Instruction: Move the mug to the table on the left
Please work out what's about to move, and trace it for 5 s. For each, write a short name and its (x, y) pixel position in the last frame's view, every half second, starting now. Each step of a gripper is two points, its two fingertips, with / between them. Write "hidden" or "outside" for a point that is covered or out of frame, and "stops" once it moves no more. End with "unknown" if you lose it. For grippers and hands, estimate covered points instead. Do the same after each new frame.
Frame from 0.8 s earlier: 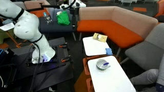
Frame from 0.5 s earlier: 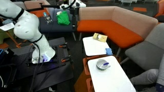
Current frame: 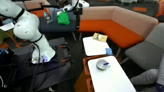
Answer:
green and white mug: (102, 65) (102, 65) (102, 65) (102, 65) (102, 65) (102, 65) (102, 65) (103, 64) (105, 63) (107, 64) (108, 61)
pen with blue cap: (104, 65) (104, 65) (104, 65) (104, 65) (104, 65) (104, 65) (104, 65) (105, 65) (108, 64) (109, 64) (110, 60)
gripper: (78, 29)/(78, 26) (91, 38)/(91, 33) (100, 50)/(101, 45) (103, 56)/(104, 51) (103, 56)/(104, 51) (103, 57)/(104, 52) (103, 62)/(105, 57) (106, 64)/(107, 59) (107, 65)/(108, 62) (109, 62)/(109, 62) (108, 60)/(109, 60)

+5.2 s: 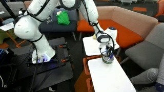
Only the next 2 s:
green and white mug: (108, 59) (106, 52) (102, 49) (99, 47) (96, 45)
pen with blue cap: (110, 58) (107, 50) (103, 47) (100, 45) (97, 43)
gripper: (109, 57)/(109, 56) (105, 50)/(105, 49) (100, 46)/(100, 45) (98, 44)/(98, 43) (96, 43)/(96, 42)

